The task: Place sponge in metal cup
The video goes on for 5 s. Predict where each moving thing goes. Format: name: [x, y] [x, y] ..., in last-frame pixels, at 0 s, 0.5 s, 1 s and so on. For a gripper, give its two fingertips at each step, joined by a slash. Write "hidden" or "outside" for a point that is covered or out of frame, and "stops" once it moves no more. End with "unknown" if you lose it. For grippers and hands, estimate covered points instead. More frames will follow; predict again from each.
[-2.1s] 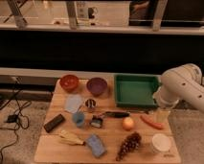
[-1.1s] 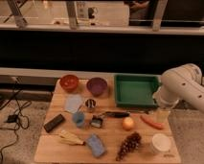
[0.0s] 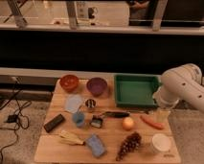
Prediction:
blue sponge: [96, 146] [96, 146] [96, 146] [96, 146] [96, 146] [96, 146] [96, 146] [96, 146] [96, 146] [94, 145] [90, 144]
robot's right gripper: [159, 121]/[153, 97] [159, 121]/[153, 97] [157, 124]/[150, 101] [154, 130]/[146, 107] [148, 137]/[136, 114] [145, 144]/[132, 120] [142, 160]/[126, 135] [142, 160]/[126, 135] outside/[119, 143] outside/[105, 148] outside/[94, 145]

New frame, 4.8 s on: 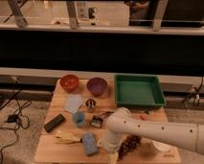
blue sponge: [91, 144] [88, 143] [87, 142] [87, 142] [87, 142] [86, 142] [84, 143] [82, 144] [81, 144] [79, 144] [78, 144]
yellow banana peel: [67, 138] [66, 138] [65, 139] [65, 139] [65, 139] [65, 139] [63, 139] [61, 140] stops
robot's right gripper: outside/[97, 147] outside/[94, 145] outside/[94, 145] [108, 161]/[93, 141] [106, 156]/[91, 137] [101, 162]/[85, 143] [99, 162]/[84, 145] [95, 162]/[79, 143] [92, 161]/[76, 143] [89, 162]/[73, 144] [87, 162]/[70, 146]

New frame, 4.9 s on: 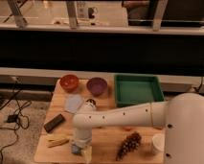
blue sponge: [78, 144] [77, 144] [77, 145] [77, 146] [77, 146] [77, 146] [77, 146] [77, 146] [74, 145] [68, 142] [63, 133]
robot's right gripper: [87, 162]/[71, 146] [86, 162]/[69, 147] [82, 160]/[72, 150] [77, 155]/[76, 154] [77, 155]/[76, 154] [77, 155]/[76, 154] [77, 155]/[76, 154] [77, 155]/[76, 154] [75, 154]/[73, 153] [68, 153]/[67, 152] [62, 145]/[61, 144]

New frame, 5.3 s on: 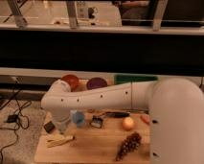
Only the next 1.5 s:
blue sponge: [62, 123] [64, 120] [70, 118] [76, 114]
robot's right gripper: [63, 135]/[62, 134] [65, 130]/[64, 129] [67, 125]/[66, 124] [70, 115]/[69, 114]

